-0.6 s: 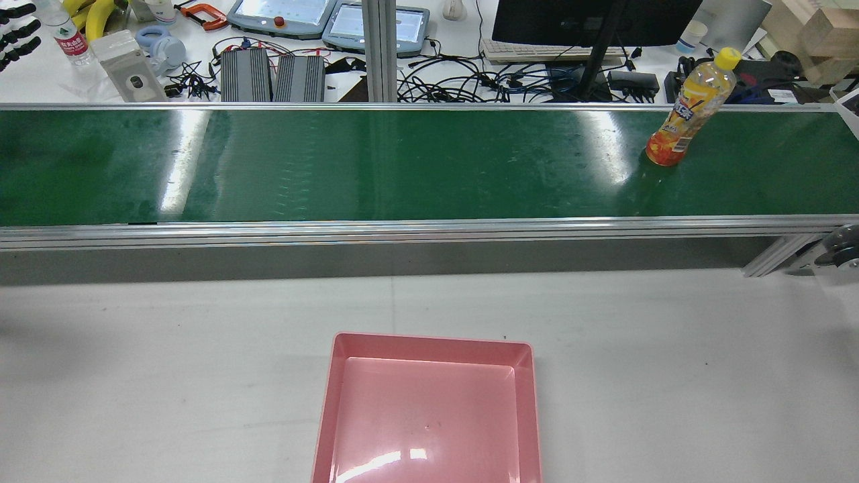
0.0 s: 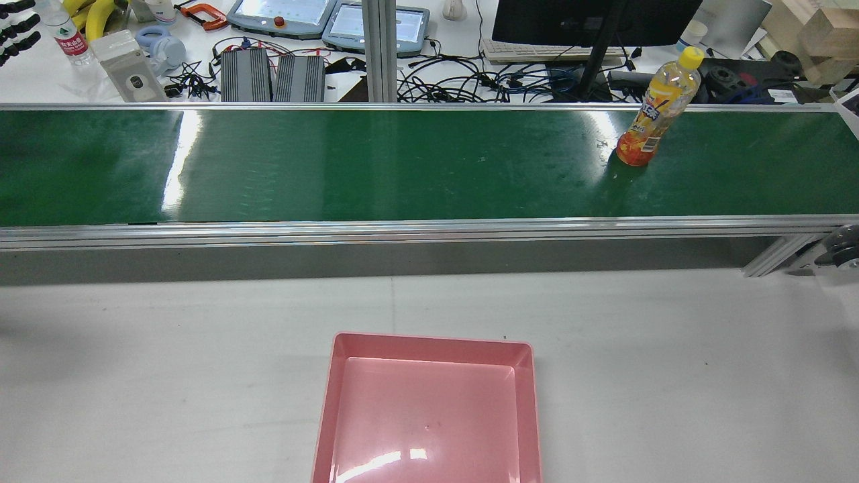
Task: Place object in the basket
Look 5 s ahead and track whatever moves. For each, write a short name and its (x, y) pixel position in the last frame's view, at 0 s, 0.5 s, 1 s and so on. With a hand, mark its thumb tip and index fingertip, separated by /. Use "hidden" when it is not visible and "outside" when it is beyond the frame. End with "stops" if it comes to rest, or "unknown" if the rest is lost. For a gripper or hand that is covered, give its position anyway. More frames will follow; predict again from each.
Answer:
orange drink bottle with yellow cap: (659, 109) (632, 108) (605, 107) (578, 107) (550, 107) (523, 107) (495, 106) (468, 106) (441, 106) (413, 106) (384, 106)
five-fingered robot hand: (0, 86)/(35, 3) (0, 87)/(36, 4) (0, 88)/(37, 5) (1, 91)/(41, 9) (1, 95)/(45, 15) (1, 94)/(45, 14) (0, 94)/(44, 12) (0, 93)/(43, 11) (8, 95)/(51, 16) (52, 99)/(95, 23) (99, 100)/(141, 26)

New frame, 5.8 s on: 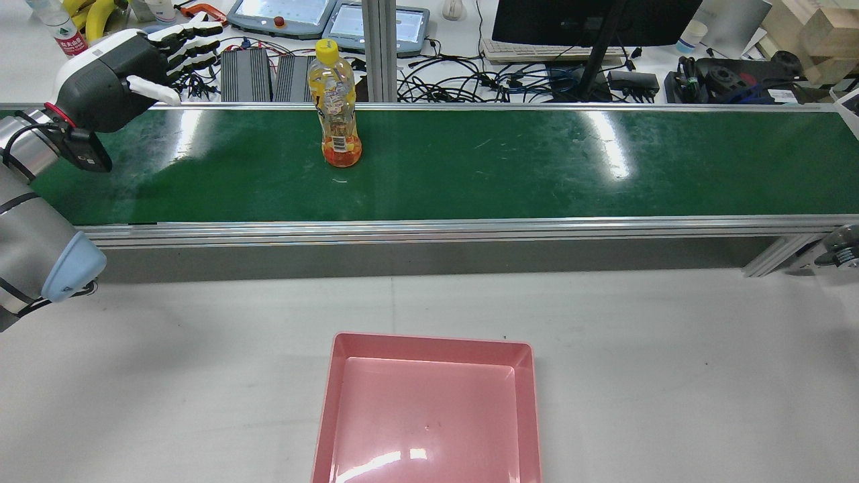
orange drink bottle with yellow cap: (336, 105) (306, 105) (276, 105) (251, 105) (238, 103) (309, 127) (384, 201) (446, 291) (462, 331) (442, 362) (425, 401)
five-fingered robot hand: (179, 99)/(220, 26) (229, 123)/(270, 52) (248, 131)/(283, 62) (268, 131)/(300, 72) (267, 114)/(272, 83) (338, 140)/(344, 113) (411, 218)/(418, 193) (473, 318)/(482, 289) (484, 376)/(518, 321) (457, 402)/(534, 305) (424, 411)/(538, 281)

